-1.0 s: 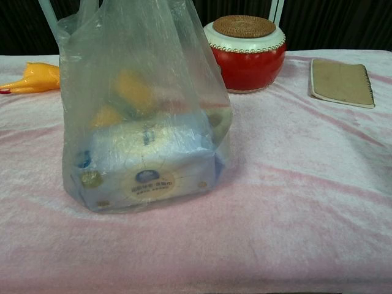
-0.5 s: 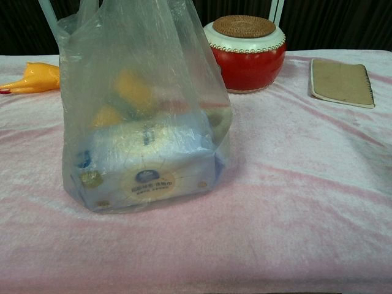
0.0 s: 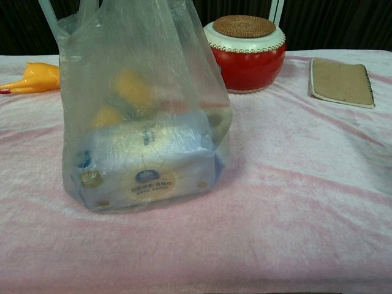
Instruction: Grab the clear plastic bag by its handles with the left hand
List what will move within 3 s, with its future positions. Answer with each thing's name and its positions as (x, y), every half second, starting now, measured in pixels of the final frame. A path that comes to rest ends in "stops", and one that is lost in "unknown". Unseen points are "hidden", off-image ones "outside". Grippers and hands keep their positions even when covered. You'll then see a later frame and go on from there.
clear plastic bag with groceries: (143, 108) (144, 108) (149, 108) (157, 104) (204, 86) (221, 71) (192, 47)

